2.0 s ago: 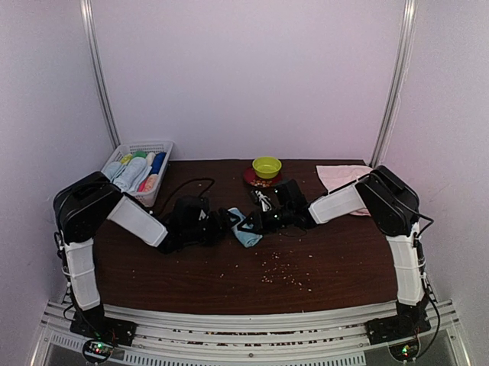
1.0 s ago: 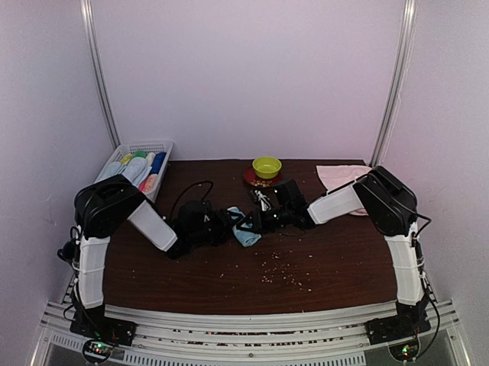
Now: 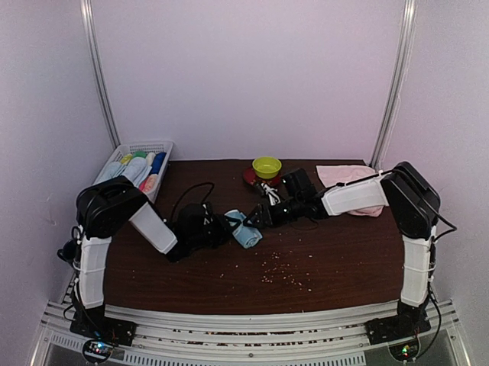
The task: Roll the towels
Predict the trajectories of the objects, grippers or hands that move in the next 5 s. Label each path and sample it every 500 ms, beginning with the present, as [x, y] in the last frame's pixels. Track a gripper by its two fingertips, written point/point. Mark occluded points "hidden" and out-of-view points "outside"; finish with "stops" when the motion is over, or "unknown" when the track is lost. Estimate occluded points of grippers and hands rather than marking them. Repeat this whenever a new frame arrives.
rolled light blue towel: [243, 228] [220, 203] [193, 165] [160, 149] [154, 160] [157, 161] [160, 162] [156, 172] [153, 174] [149, 176] [147, 177]
left gripper: [241, 220]/[238, 226] [221, 194]/[219, 198] [196, 156]/[195, 159] [162, 140]/[161, 143] [156, 152]/[156, 155] [159, 152]/[158, 155] [162, 152]/[161, 156] [160, 164]/[159, 168] [158, 168]/[156, 171] [156, 171]/[154, 175] [159, 172]/[154, 176]
right gripper: [243, 222]/[248, 227] [260, 220]/[272, 228] [271, 219]/[288, 229] [271, 216]/[289, 228] [270, 217]/[287, 231] [269, 219]/[286, 233] [268, 222]/[284, 235] [267, 224]/[283, 237] [264, 226]/[281, 239] [262, 228]/[279, 241] [261, 229]/[278, 242]

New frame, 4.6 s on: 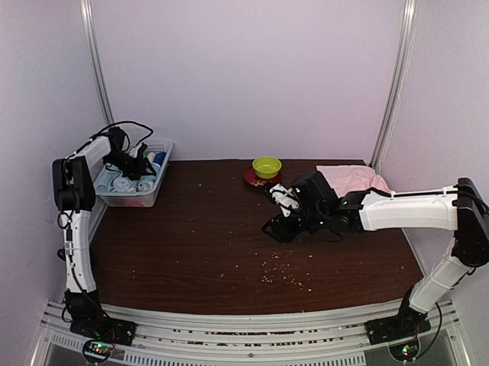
left gripper: [156, 172]/[153, 176] [160, 172]/[155, 176] [163, 172]/[156, 175] [161, 159]/[156, 165] [148, 147]/[145, 154] [144, 156]/[141, 163] [149, 162]/[146, 169] [150, 165]/[147, 172] [152, 149]/[149, 159] [169, 154]/[165, 168] [189, 191]/[183, 208]
right gripper: [261, 229]/[278, 242] [261, 229]/[278, 242] [260, 230]/[277, 243] [259, 231]/[277, 244] [260, 231]/[277, 244] [260, 231]/[277, 244] [259, 230]/[277, 244] [260, 230]/[277, 243] [280, 209]/[290, 224] [309, 183]/[312, 197] [317, 185]/[320, 195]

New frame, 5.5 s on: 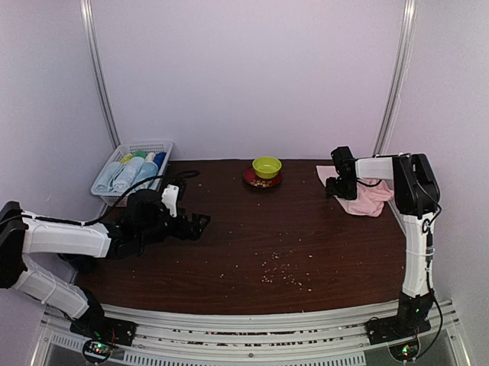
pink towel: [355, 188] [354, 189] [284, 217] [283, 218] [283, 219] [283, 220] [284, 220] [284, 220] [279, 221] [265, 223] [252, 227]
left gripper: [210, 218]/[199, 236] [211, 218]/[199, 237] [203, 213]/[192, 233] [217, 216]/[209, 237] [231, 219]/[226, 241] [245, 220]/[240, 242] [254, 219]/[246, 236] [257, 220]/[252, 229] [243, 213]/[241, 217] [212, 203]/[211, 208] [198, 213]/[197, 217]
right gripper: [326, 192]/[328, 199] [322, 191]/[324, 196] [261, 234]/[265, 239] [268, 226]/[273, 231] [277, 218]/[281, 223] [283, 214]/[288, 218] [285, 213]/[290, 217] [286, 214]/[291, 218] [281, 212]/[290, 218] [273, 210]/[289, 220] [278, 216]/[290, 229]

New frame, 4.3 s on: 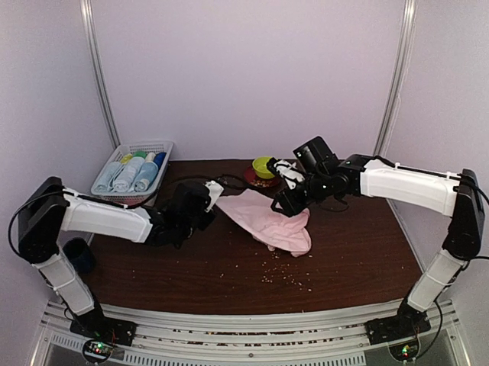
pink towel: [270, 221] [257, 225] [243, 229] [241, 230] [241, 230] [264, 207] [266, 215] [261, 233] [260, 236] [260, 237] [260, 245]
left gripper: [216, 200]/[215, 204] [202, 209]/[202, 214] [189, 219]/[188, 224] [186, 221]/[185, 226] [186, 221]/[185, 226] [189, 203]/[188, 208] [194, 213]/[193, 217] [199, 232]/[198, 237] [196, 236]/[194, 240] stops
right gripper: [271, 207]/[289, 217] [276, 214]/[290, 226] [281, 220]/[291, 234] [281, 226]/[288, 237] [280, 231]/[284, 237] [318, 181]/[320, 188] [309, 187]/[315, 197] [285, 212]/[295, 226] [294, 218]/[305, 228] [290, 233]/[299, 241] [295, 251]/[309, 255]

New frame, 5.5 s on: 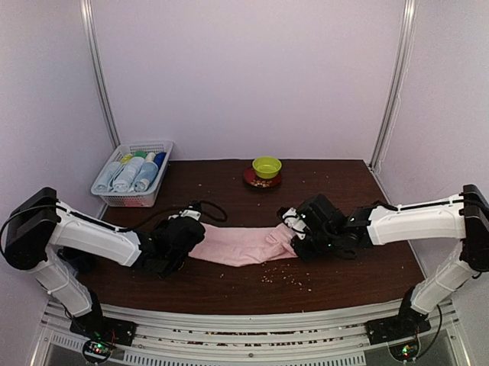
pink towel: [258, 245] [262, 249] [266, 251] [268, 250] [269, 250] [272, 251] [273, 252] [273, 252] [273, 252] [268, 253] [244, 238]
left gripper: [195, 238]/[193, 242] [194, 237]/[193, 242] [194, 237]/[193, 242] [194, 237]/[193, 242] [194, 237]/[193, 242] [194, 237]/[193, 242] [194, 237]/[193, 242] [194, 237]/[193, 242] [194, 237]/[193, 242] [194, 229]/[193, 234] [182, 200]/[180, 205]
right gripper: [292, 246]/[300, 257] [291, 260]/[298, 267] [285, 277]/[292, 283] [274, 293]/[281, 300] [268, 299]/[273, 304] [276, 303]/[280, 307] [289, 306]/[293, 310] [295, 308]/[298, 313] [297, 309]/[301, 314] [283, 297]/[293, 301] [313, 235]/[315, 241]

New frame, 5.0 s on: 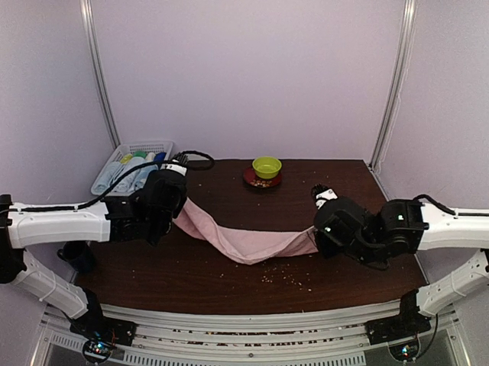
pink towel: [242, 237] [242, 217] [245, 225] [250, 223] [253, 221] [254, 215] [255, 212] [255, 217] [255, 221] [254, 225] [254, 226]
left gripper: [181, 198]/[180, 203] [164, 169]/[163, 174] [163, 169]/[161, 174] [157, 168]/[155, 173] [174, 173]/[172, 177] [195, 176]/[193, 180] [193, 182]/[191, 186] [187, 193]/[185, 197] [186, 206]/[184, 210] [184, 217]/[182, 221] [184, 224]/[183, 228]
right gripper: [315, 230]/[316, 236] [333, 189]/[335, 194] [346, 194]/[347, 199] [357, 180]/[358, 185] [347, 174]/[350, 178] [327, 177]/[330, 181] [325, 186]/[329, 191] [330, 198]/[335, 203] [331, 209]/[337, 214] [334, 218]/[339, 223] [335, 226]/[341, 231]

